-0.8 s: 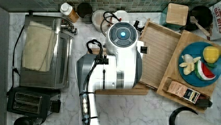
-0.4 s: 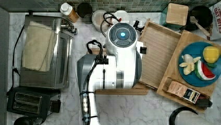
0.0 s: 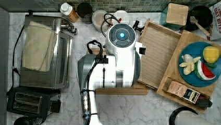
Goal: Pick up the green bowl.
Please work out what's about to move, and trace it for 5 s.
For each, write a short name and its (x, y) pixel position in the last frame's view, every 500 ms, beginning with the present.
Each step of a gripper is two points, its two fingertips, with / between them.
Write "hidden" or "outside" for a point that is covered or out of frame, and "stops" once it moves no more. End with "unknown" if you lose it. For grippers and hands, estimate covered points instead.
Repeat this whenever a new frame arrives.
robot gripper: (119, 40)/(119, 60) (115, 47)/(114, 66) (111, 54)/(110, 71) (108, 57)/(106, 74) (105, 61)/(102, 77) (103, 64)/(100, 80) (100, 68)/(97, 82) (97, 71)/(95, 83) (97, 75)/(95, 81) (96, 77)/(95, 81) (98, 78)/(97, 81)

